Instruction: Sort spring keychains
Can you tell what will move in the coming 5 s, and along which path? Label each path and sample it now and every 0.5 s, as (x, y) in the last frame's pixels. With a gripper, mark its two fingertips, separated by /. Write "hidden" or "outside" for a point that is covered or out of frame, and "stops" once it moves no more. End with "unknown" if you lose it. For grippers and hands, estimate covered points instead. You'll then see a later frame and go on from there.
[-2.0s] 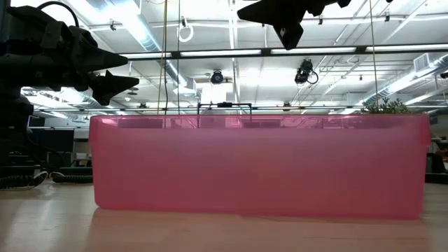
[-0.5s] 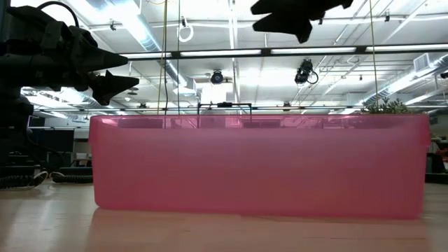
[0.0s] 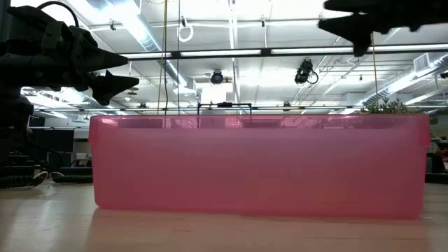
left gripper: (139, 81)/(129, 60) (139, 81)/(129, 60) (139, 81)/(129, 60) (139, 81)/(129, 60) (139, 81)/(129, 60) (139, 81)/(130, 58) (139, 81)/(132, 55) (139, 79)/(132, 50) outside outside outside
right gripper: (318, 25)/(323, 5) (359, 29)/(370, 9) (374, 18)/(385, 0) (372, 40)/(379, 29) (370, 62)/(372, 59) (369, 68)/(370, 66) stops

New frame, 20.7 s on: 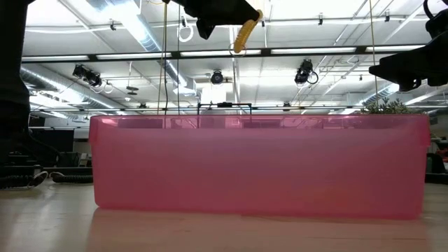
left gripper: (256, 19)/(260, 14) (252, 28)/(257, 20) (249, 38)/(255, 25) (245, 47)/(252, 31) (208, 64)/(211, 56) (170, 81)/(170, 80) (146, 93)/(143, 96) (145, 96)/(142, 96) (153, 95)/(150, 96) (158, 101)/(155, 102) (147, 111)/(145, 111)

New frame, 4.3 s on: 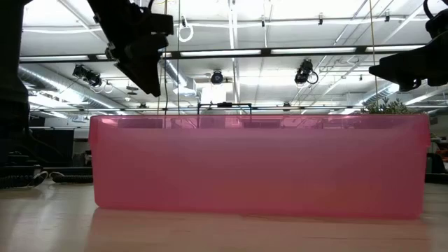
black spring keychain: (21, 181) (21, 181) (21, 181) (21, 181) (21, 181) (21, 181) (21, 181) (21, 181) (50, 137) (120, 46) (173, 37)
left gripper: (159, 95)/(156, 97) (151, 108)/(148, 109) (142, 110)/(140, 111) (128, 115)/(125, 116) (97, 138)/(93, 139) (60, 162)/(53, 165) (33, 164)/(20, 167) (13, 173)/(0, 176) (40, 139)/(34, 142) (112, 47)/(108, 48) (166, 42)/(162, 44)

